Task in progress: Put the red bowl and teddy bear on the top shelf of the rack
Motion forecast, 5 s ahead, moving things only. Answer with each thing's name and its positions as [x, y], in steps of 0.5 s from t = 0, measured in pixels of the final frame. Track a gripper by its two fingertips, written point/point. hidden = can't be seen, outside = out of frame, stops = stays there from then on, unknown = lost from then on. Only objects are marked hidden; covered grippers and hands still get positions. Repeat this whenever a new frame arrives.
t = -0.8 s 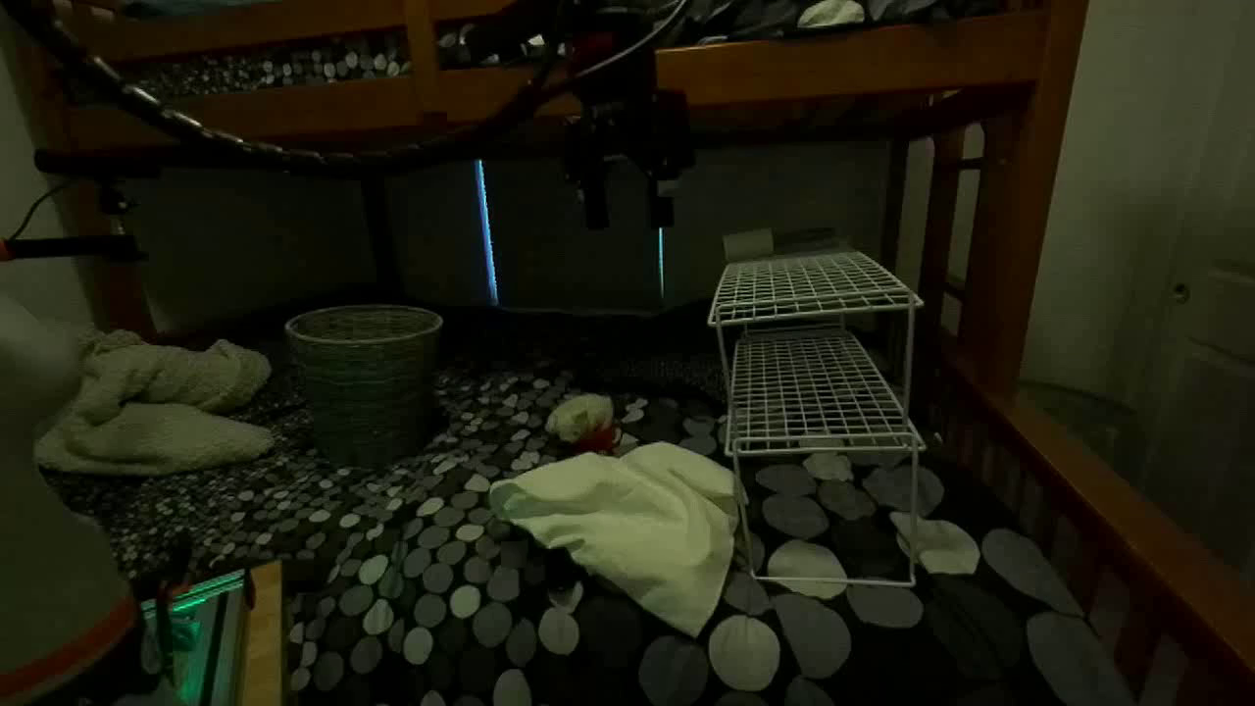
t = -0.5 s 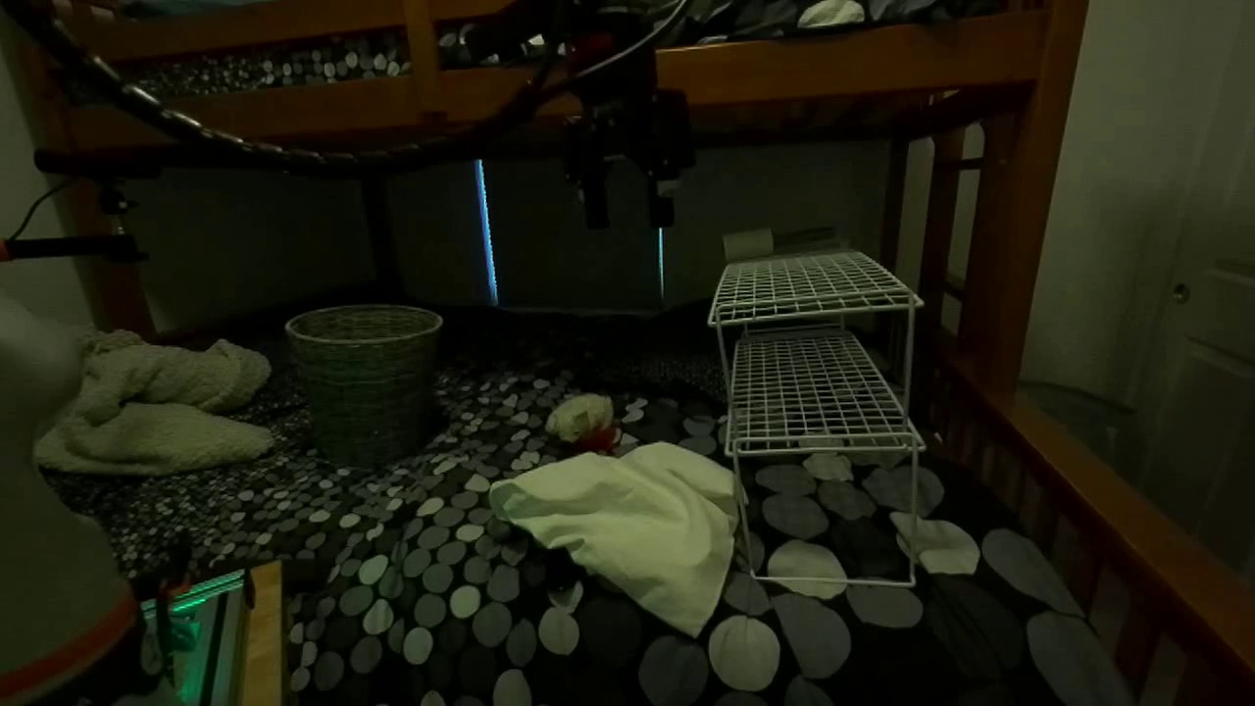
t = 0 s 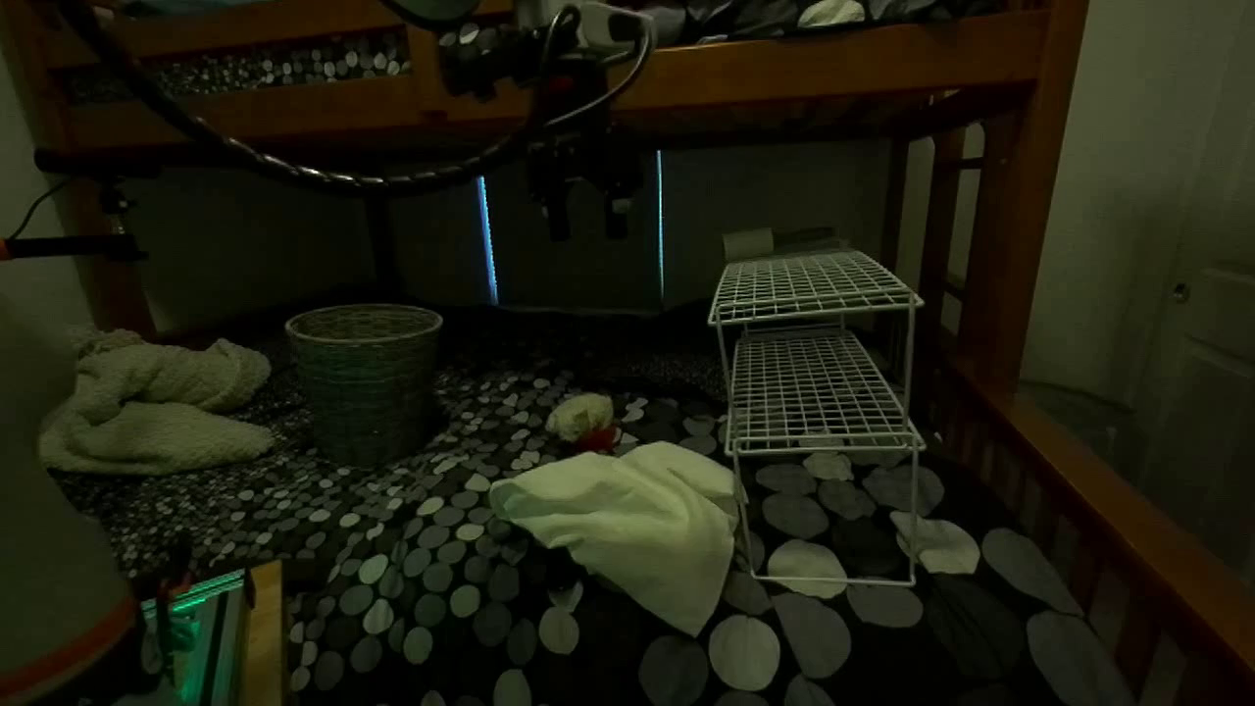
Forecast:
gripper: [620, 238]/[566, 240] [554, 299]/[519, 300] [552, 343]/[517, 343] [574, 397]/[549, 384] [612, 415]/[590, 400] [626, 416]/[599, 402] [636, 424]/[605, 410] [635, 423]/[605, 409] [626, 431]/[604, 420] [616, 440]/[601, 432] [607, 436]/[606, 435]

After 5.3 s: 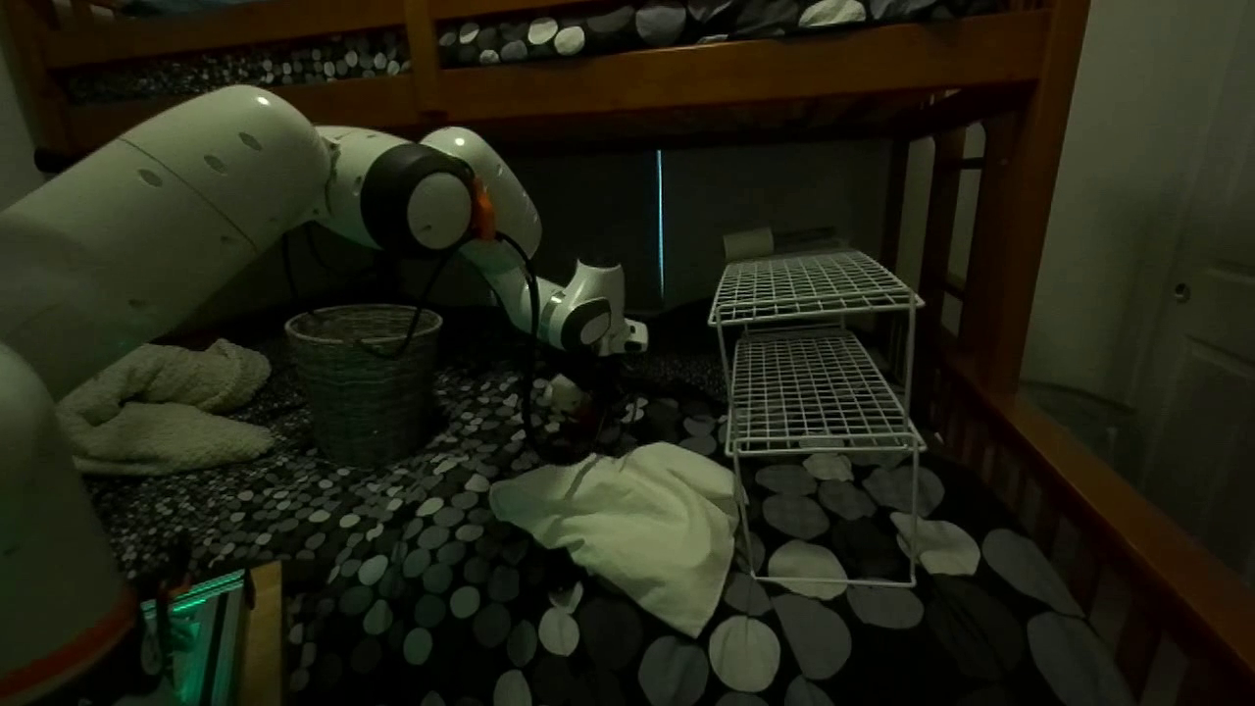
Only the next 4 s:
red bowl: [578, 416] [581, 355] [622, 290] [673, 242] [725, 201] [780, 204] [826, 209] [819, 222] [831, 251]
cream teddy bear: [571, 396] [567, 337] [606, 271] [661, 220] [715, 176] [768, 174] [812, 174] [805, 190] [820, 224]
gripper: [605, 409]/[604, 408] [599, 354]/[597, 353] [640, 289]/[639, 288] [656, 263]/[655, 261] [748, 209]/[748, 207] [816, 206]/[816, 204] [832, 220]/[832, 218] [830, 230]/[830, 228] [837, 273]/[836, 269]

